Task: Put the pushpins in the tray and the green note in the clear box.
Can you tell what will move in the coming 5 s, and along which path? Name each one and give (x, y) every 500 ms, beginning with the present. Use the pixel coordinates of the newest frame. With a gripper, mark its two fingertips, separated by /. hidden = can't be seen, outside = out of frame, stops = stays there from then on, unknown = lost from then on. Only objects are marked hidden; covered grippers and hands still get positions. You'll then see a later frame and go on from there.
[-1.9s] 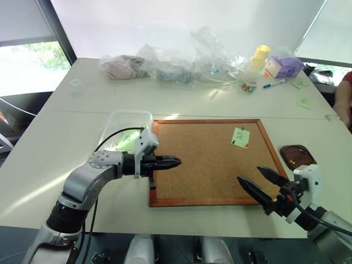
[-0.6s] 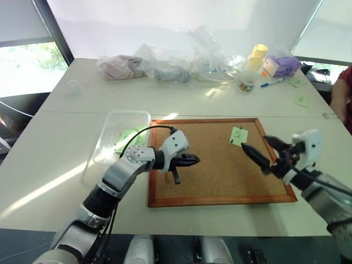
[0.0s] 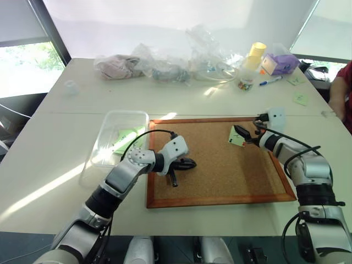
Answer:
green pushpin: hidden hidden hidden (240, 128) hidden hidden hidden hidden hidden (294, 157) (294, 157)
right gripper: (234, 125)/(253, 122) (236, 125)/(241, 124) (238, 125)/(241, 124) (238, 124)/(242, 124) (235, 124)/(247, 122) (236, 126)/(241, 125) (241, 119)/(243, 118) (276, 129)/(278, 128) (290, 151)/(293, 150) (287, 153)/(306, 154) (280, 135)/(305, 134)

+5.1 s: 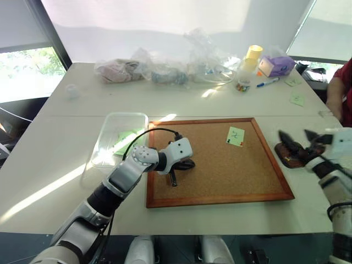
red pushpin: (242, 144) (242, 144) (242, 144) hidden hidden hidden hidden (282, 148) stops
right gripper: (279, 130)/(304, 129) (234, 144)/(256, 142) (238, 142)/(248, 142) (242, 141)/(245, 141) (259, 138)/(261, 137) (290, 142)/(293, 141) (287, 145)/(294, 144) (284, 134)/(310, 135) (224, 139)/(244, 136) (224, 139)/(234, 137) (228, 139)/(230, 138)

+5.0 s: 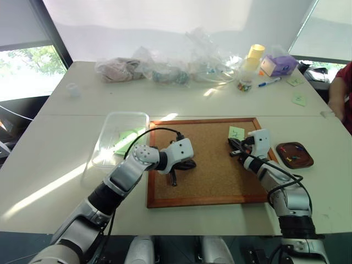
green sticky note: (237, 136) (244, 127) (250, 122) (250, 112) (245, 113) (236, 118) (230, 129) (226, 134) (226, 135) (211, 128) (146, 105)
left gripper: (196, 166)/(195, 163) (196, 166)/(194, 163) (216, 137)/(205, 126) (245, 110)/(237, 109) (249, 108)/(246, 109) (243, 113)/(240, 114) (237, 123)/(235, 124) (234, 130)/(232, 130) (234, 130)/(232, 131) (218, 123)/(216, 123) (152, 100)/(150, 101)
right gripper: (228, 139)/(230, 138) (235, 129)/(237, 129) (240, 125)/(243, 124) (240, 119)/(242, 117) (235, 121)/(238, 119) (242, 122)/(245, 120) (275, 138)/(278, 137) (294, 147)/(299, 147) (289, 143)/(306, 145) (287, 134)/(306, 141) (219, 151)/(235, 133)

